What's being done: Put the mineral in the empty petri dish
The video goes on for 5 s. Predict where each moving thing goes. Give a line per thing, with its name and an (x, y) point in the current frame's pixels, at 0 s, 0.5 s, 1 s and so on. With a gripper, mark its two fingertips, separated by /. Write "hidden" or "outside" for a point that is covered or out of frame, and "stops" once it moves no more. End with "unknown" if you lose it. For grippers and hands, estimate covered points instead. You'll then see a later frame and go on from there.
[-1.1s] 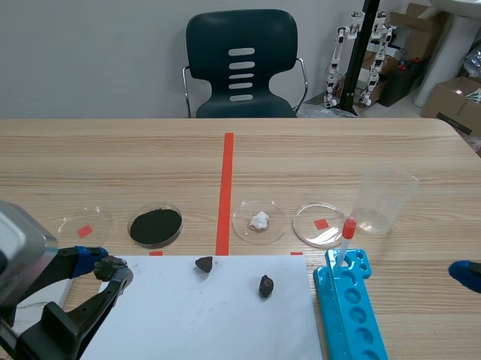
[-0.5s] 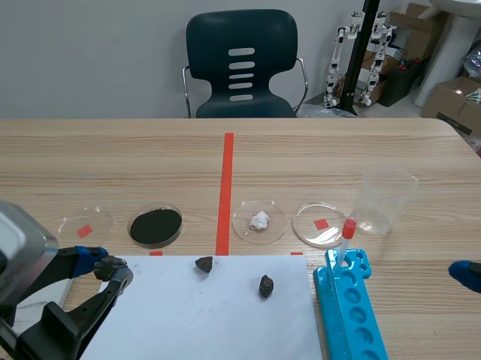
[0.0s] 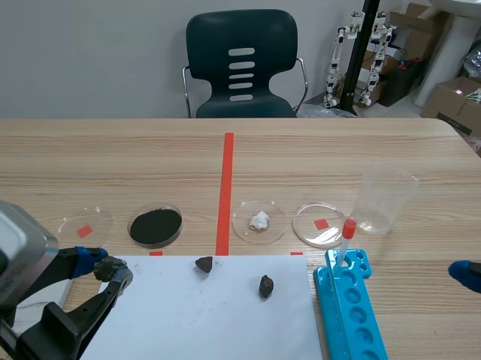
dark greenish mineral rock: (110, 268) (100, 241) (92, 219) hidden hidden hidden hidden hidden (83, 224) stops
robot's left gripper: (104, 262)/(117, 272) (105, 258)/(117, 264) (79, 210)/(91, 212) (65, 206)/(76, 205) (61, 218)/(72, 216) (65, 220)/(75, 218) (79, 224)/(90, 223) (76, 224)/(87, 223) (59, 224)/(92, 220) (46, 224)/(99, 216) (46, 218)/(102, 210)

